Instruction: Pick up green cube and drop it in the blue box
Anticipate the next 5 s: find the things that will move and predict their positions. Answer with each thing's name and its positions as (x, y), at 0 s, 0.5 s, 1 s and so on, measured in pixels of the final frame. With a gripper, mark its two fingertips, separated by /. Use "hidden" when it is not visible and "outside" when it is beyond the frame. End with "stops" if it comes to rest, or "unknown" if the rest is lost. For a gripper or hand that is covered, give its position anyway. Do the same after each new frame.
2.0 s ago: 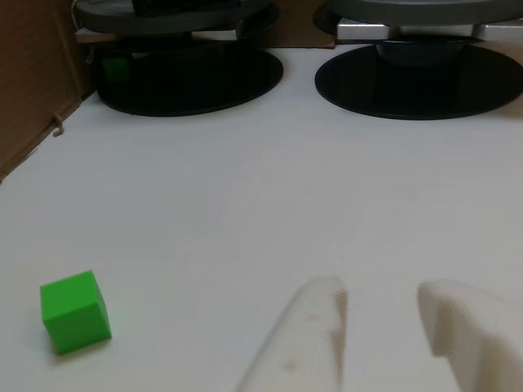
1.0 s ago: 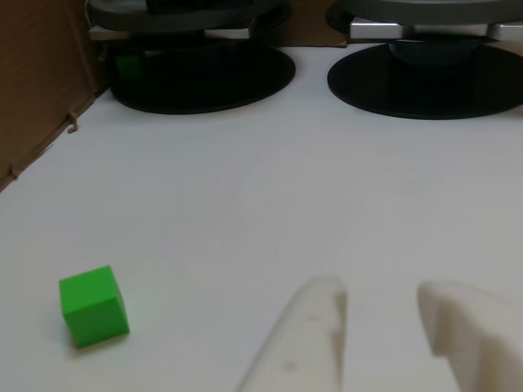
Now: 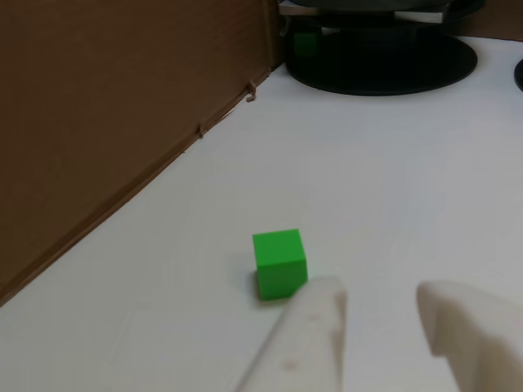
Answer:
green cube: (280, 265) (292, 256) (288, 272) (288, 328) (276, 252) (271, 196) (281, 206) (285, 192) (303, 207) (358, 257) (462, 272)
white robot gripper: (333, 282)/(426, 287) (333, 282)/(426, 287) (333, 282)/(427, 287) (333, 282)/(427, 287) (333, 282)/(429, 286) (333, 282)/(448, 284) (333, 282)/(489, 281) (333, 282)/(509, 279) (333, 282)/(521, 280) (333, 282)/(521, 283) (333, 282)/(521, 284)

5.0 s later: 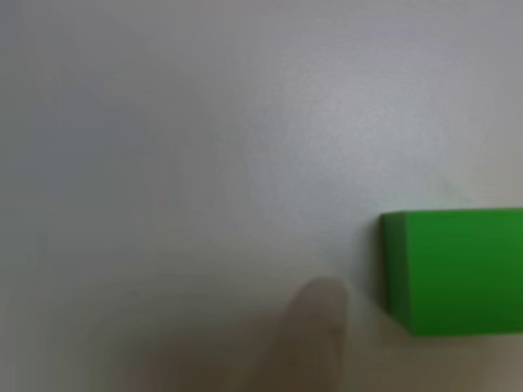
green cube: (462, 272) (474, 285) (485, 295) (492, 301) (473, 308) (448, 322) (446, 322) (440, 322) stops
white robot gripper: (333, 282)/(521, 284) (333, 282)/(521, 284) (333, 282)/(521, 285) (333, 282)/(521, 285) (333, 282)/(521, 282) (333, 282)/(521, 279) (333, 282)/(515, 279) (332, 282)/(503, 279) stops

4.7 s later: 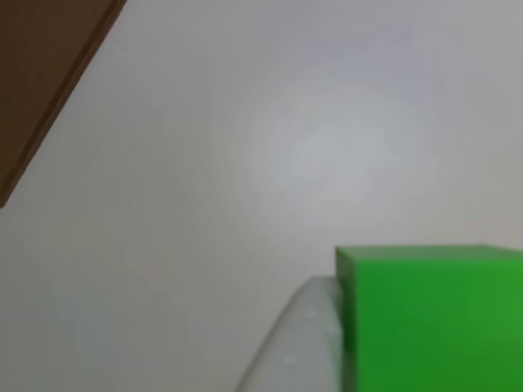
green cube: (440, 322) (440, 322) (440, 322) (440, 322) (440, 322) (440, 322) (440, 322) (440, 321) (347, 295) (281, 278) (283, 302)

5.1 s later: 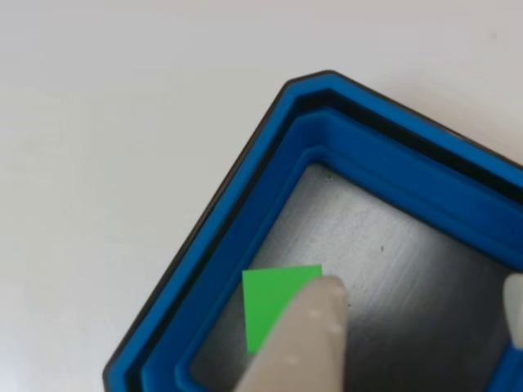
green cube: (284, 310) (277, 180) (283, 162) (302, 118) (308, 32) hidden hidden hidden hidden hidden hidden
white robot gripper: (333, 282)/(512, 280) (333, 282)/(512, 280) (333, 282)/(512, 280) (333, 282)/(512, 280) (333, 282)/(512, 280) (333, 282)/(512, 280) (333, 282)/(512, 280) (333, 282)/(511, 280) (333, 282)/(511, 280) (333, 282)/(470, 283) (333, 282)/(435, 286)

